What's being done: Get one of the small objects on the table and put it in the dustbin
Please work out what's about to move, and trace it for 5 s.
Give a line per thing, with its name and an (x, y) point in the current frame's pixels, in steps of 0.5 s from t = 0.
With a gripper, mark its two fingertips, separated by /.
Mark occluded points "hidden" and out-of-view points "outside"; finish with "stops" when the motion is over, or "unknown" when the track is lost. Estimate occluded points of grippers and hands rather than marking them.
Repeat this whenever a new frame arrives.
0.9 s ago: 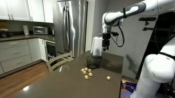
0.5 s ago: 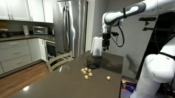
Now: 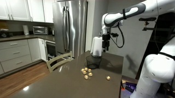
gripper: (108, 51)/(105, 52) (108, 55)/(105, 58) (109, 59)/(107, 63) (109, 64)/(107, 68) (108, 66)/(107, 70) (106, 67)/(105, 72) (105, 68)/(104, 72) (107, 69)/(106, 74) (109, 72)/(108, 77) (110, 75)/(109, 80) (108, 75)/(108, 80)

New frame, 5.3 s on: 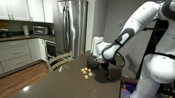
gold foil-wrapped chocolate ball: (108, 78) (109, 75) (109, 73) (109, 69) (106, 62) (103, 56) (98, 54) (96, 60) (94, 66) stops
gripper: (108, 76)/(108, 79) (108, 76)/(108, 78) (110, 75)/(111, 76) (109, 69)/(109, 71) (106, 61)/(106, 62) (104, 56)/(103, 57) (98, 54)/(98, 55) (95, 53)/(94, 55) (95, 51)/(94, 55) stops

